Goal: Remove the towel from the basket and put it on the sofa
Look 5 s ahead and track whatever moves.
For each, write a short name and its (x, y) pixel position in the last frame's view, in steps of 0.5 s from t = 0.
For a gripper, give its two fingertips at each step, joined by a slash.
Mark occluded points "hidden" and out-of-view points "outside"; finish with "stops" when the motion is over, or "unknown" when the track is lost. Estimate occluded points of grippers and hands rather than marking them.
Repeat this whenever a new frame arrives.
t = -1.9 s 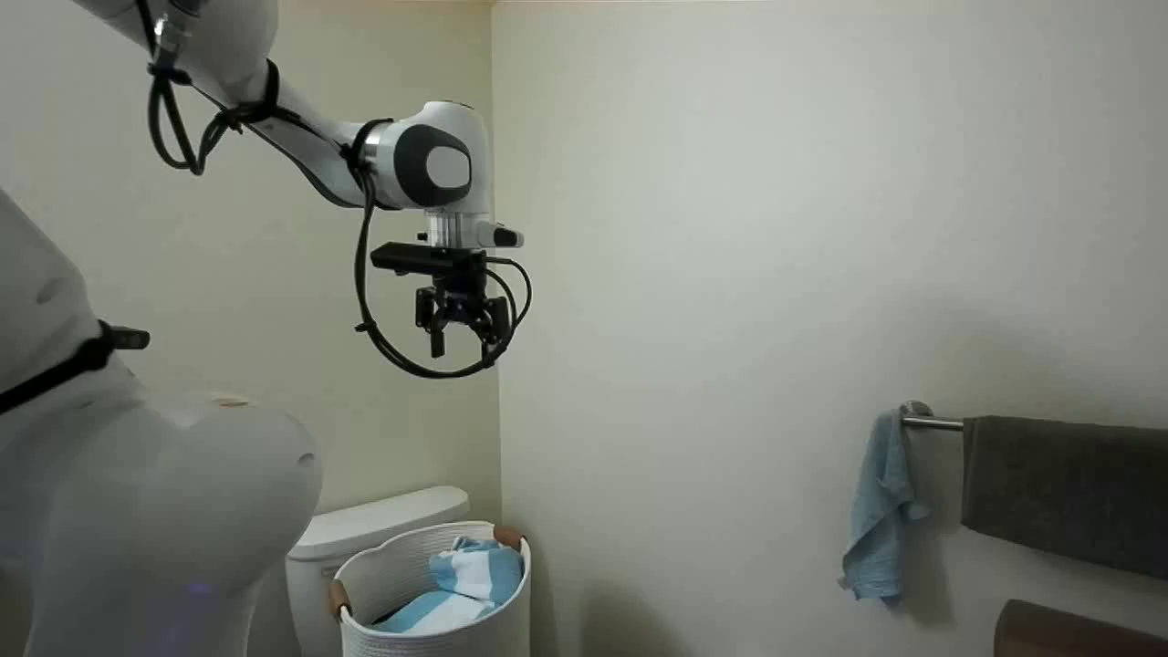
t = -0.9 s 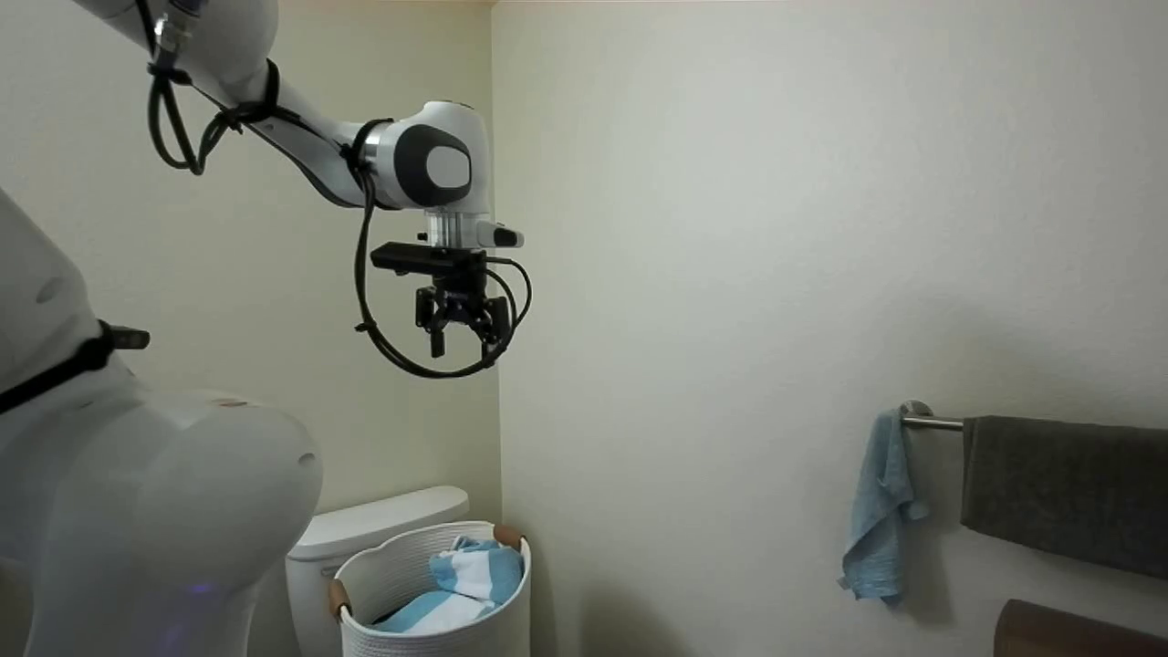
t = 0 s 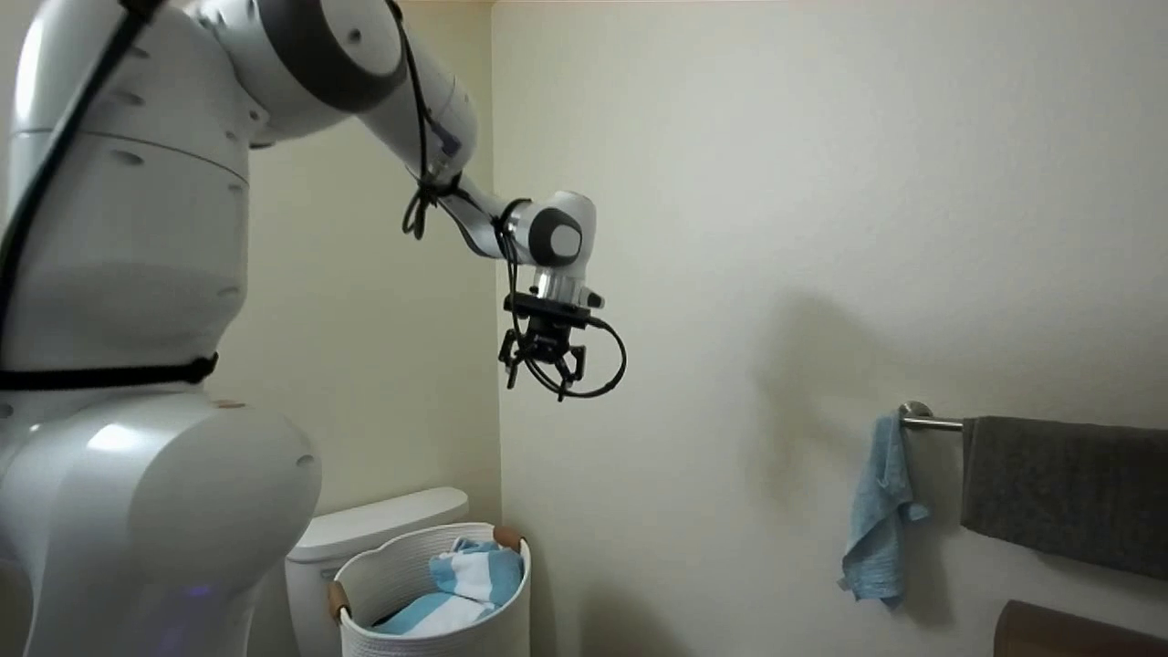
gripper: (559, 399)/(513, 388) (523, 427)/(482, 414) (522, 426)/(482, 415) (456, 434)/(414, 433) (405, 484)/(360, 488) (402, 505)/(356, 510) (416, 524)/(371, 533) (445, 550)/(405, 568) (471, 522)/(435, 543) (465, 535)/(428, 551) (465, 549)/(429, 568)

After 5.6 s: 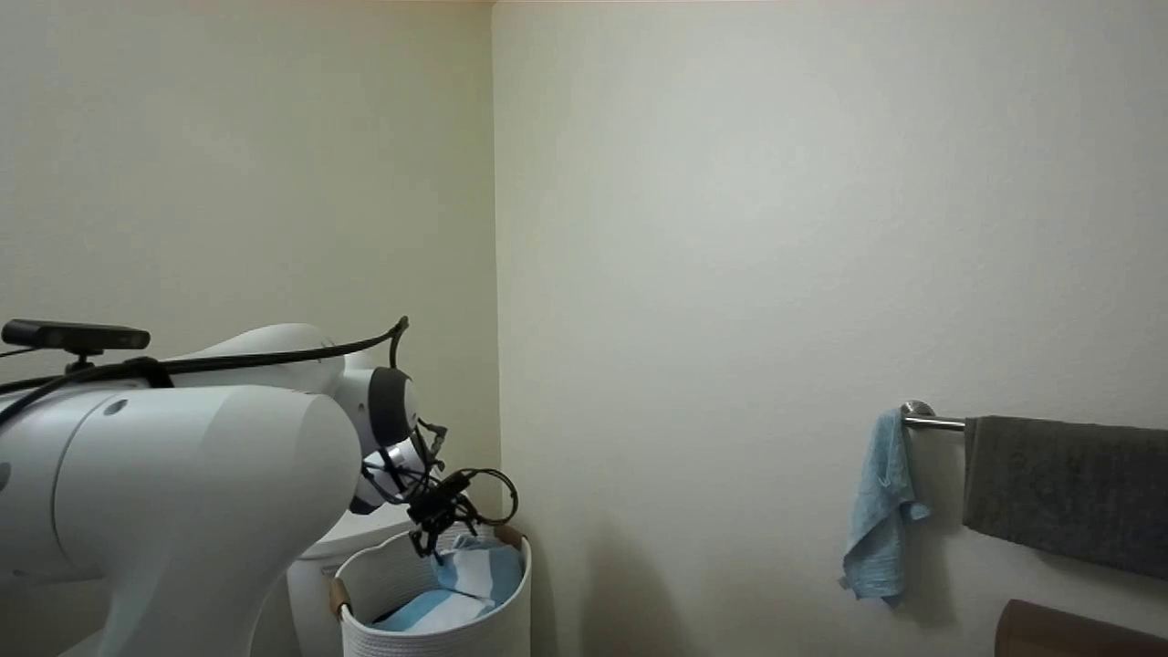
blue and white striped towel: (451, 591) (451, 592) (453, 595) (452, 597) (451, 599) (449, 599) (448, 589) (447, 577) (448, 564) (449, 552) (474, 518)
gripper: (474, 538)/(443, 564) (479, 529)/(448, 555) (489, 562)/(454, 581) (473, 567)/(447, 581) (460, 581)/(450, 585) (455, 583)/(449, 586) (446, 560)/(440, 562) (448, 509)/(442, 510) (443, 485)/(437, 486) (457, 480)/(451, 481) (488, 419)/(483, 422)

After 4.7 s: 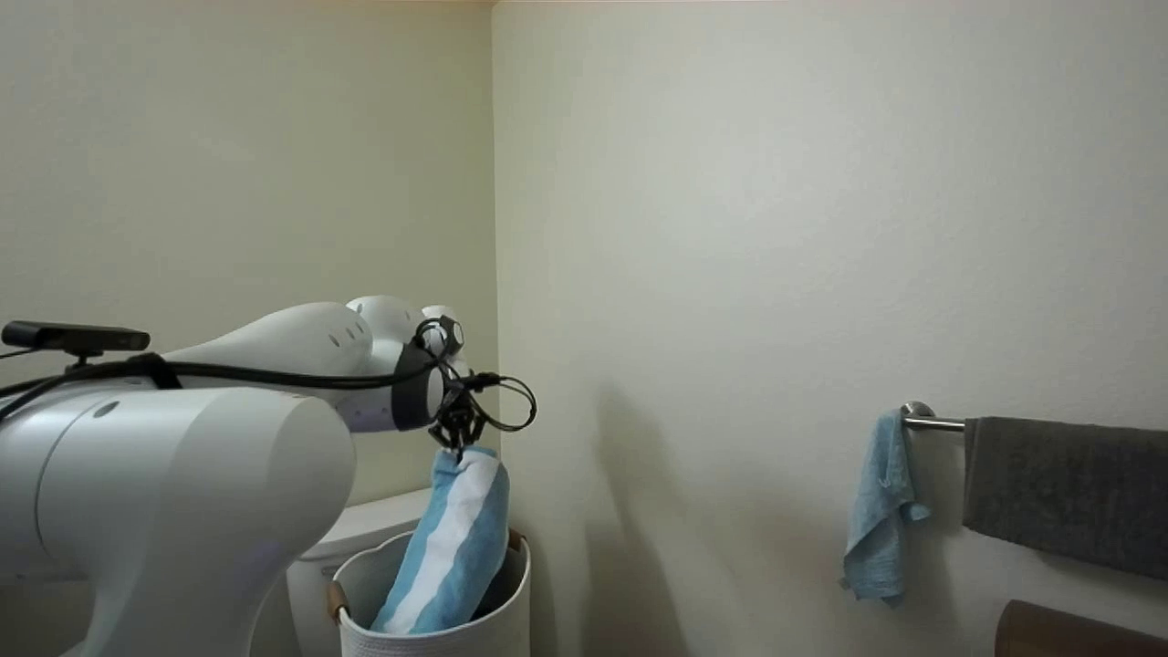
blue and white striped towel: (449, 547) (483, 502) (526, 458) (576, 433) (584, 429) (593, 425) (651, 407) (712, 388) (774, 369) (871, 369) (922, 384)
gripper: (469, 462)/(464, 464) (495, 400)/(490, 403) (520, 347)/(514, 350) (566, 297)/(561, 302) (608, 273)/(603, 278) (602, 281)/(597, 286) (617, 279)/(612, 284) (667, 234)/(662, 241) (749, 160)/(744, 170) (813, 136)/(809, 149) (807, 144)/(803, 156)

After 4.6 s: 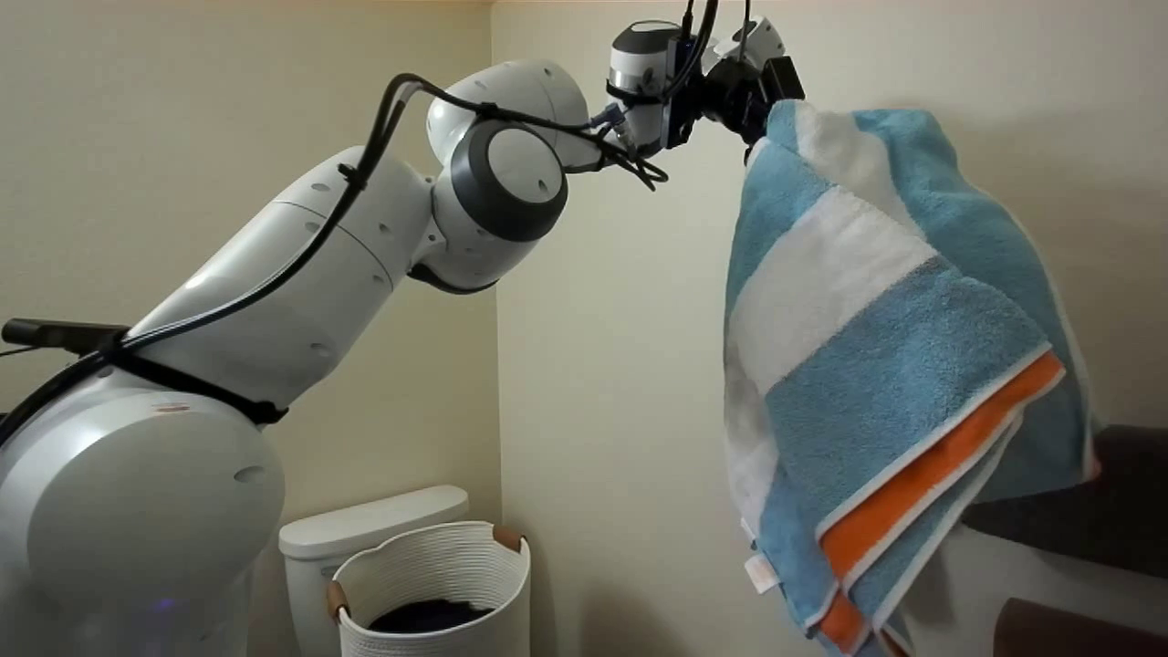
blue and white striped towel: (891, 369) (930, 388) (970, 408) (1044, 458) (1071, 521) (1120, 577) hidden hidden hidden hidden hidden
gripper: (810, 138)/(807, 150) (807, 152)/(803, 164) (877, 173)/(871, 184) (1034, 191)/(1021, 203) (1044, 223)/(1032, 234) outside/(1155, 308) outside outside outside outside outside

